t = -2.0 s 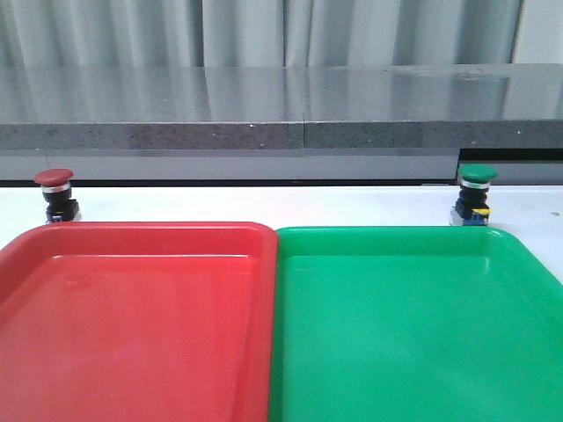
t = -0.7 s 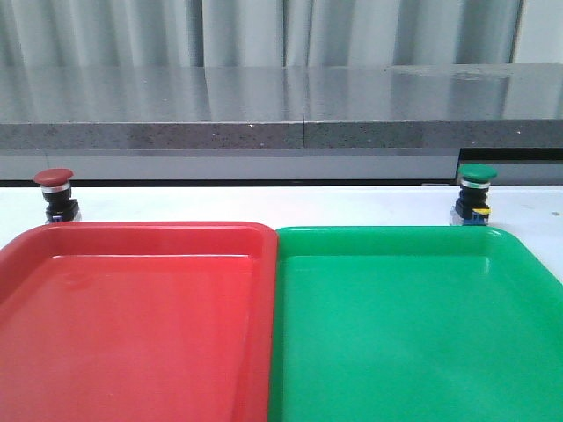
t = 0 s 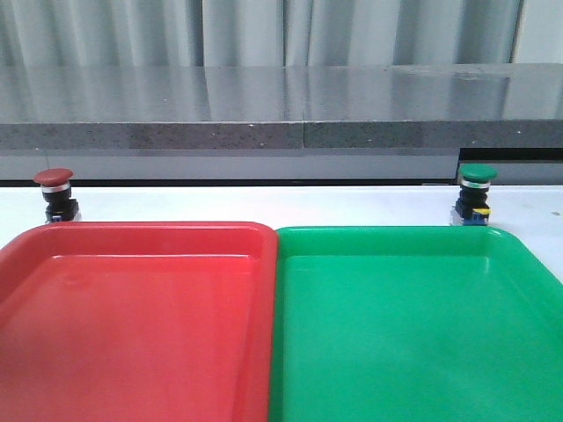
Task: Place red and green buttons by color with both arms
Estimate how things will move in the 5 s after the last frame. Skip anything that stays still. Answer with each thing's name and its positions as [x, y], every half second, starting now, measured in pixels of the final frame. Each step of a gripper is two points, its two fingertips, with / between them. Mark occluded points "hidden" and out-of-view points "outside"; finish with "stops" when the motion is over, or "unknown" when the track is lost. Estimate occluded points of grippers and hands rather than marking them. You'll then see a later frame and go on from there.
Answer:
red push button: [58, 197] [58, 197] [58, 197] [58, 197] [57, 197] [55, 197] [65, 169] [124, 98] [147, 170] [148, 220] [142, 243]
robot's left gripper: outside outside/[17, 81] [8, 160]/[67, 148] [21, 178]/[77, 166] [25, 200]/[80, 189] [40, 197]/[67, 191] [50, 158]/[75, 152] [111, 85]/[137, 79] [150, 135]/[182, 131] [136, 217]/[170, 213] [137, 253]/[171, 251]

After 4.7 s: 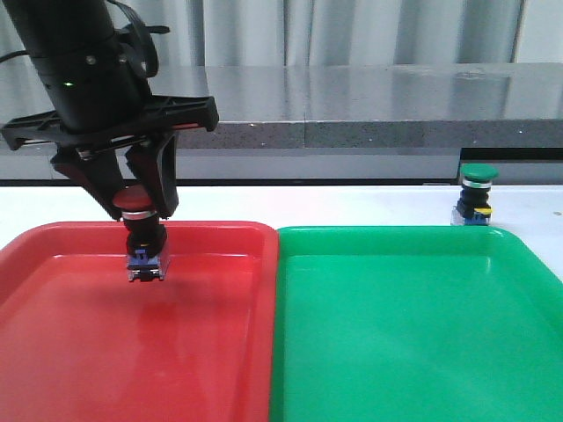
red push button: [142, 233] [142, 250] [142, 263] stops
robot's left gripper: [136, 221]/[170, 218] [135, 254]/[172, 251] [138, 236]/[186, 232] [136, 141]/[174, 137] outside outside outside outside outside outside outside

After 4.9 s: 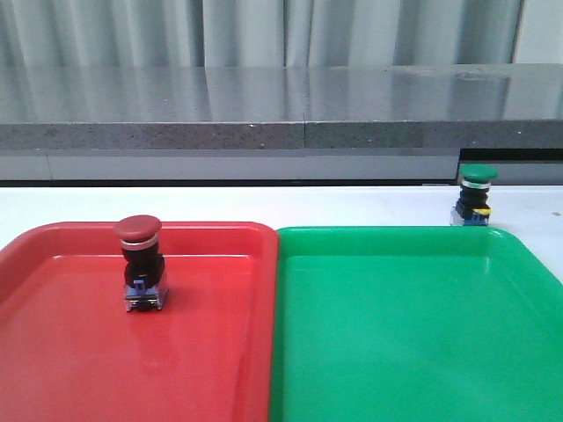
green push button: [473, 197] [473, 197] [473, 197] [473, 197] [473, 197] [473, 197] [473, 197] [473, 197] [475, 191] [481, 148] [465, 189]
robot's right gripper: outside outside outside outside outside outside [477, 120]/[538, 121] [454, 184]/[510, 185] [460, 195]/[493, 196] [473, 120]/[509, 123] [431, 168]/[474, 174]

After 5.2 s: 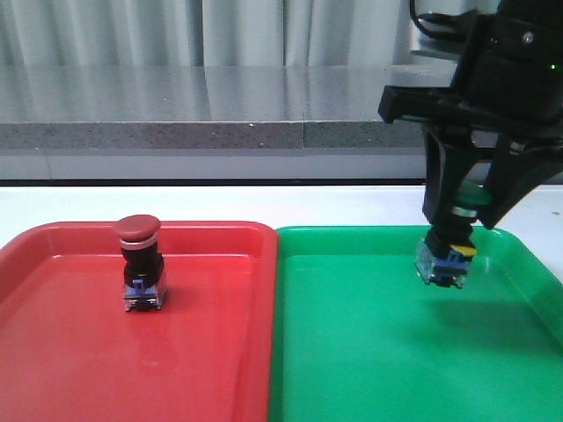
green push button: [453, 234] [459, 250] [460, 259] [460, 269] [460, 277] stops
robot's right gripper: [433, 223]/[478, 228] [439, 239]/[483, 242] [428, 272]/[502, 275] [420, 195]/[495, 200] [543, 90]/[543, 90] outside outside outside outside outside outside

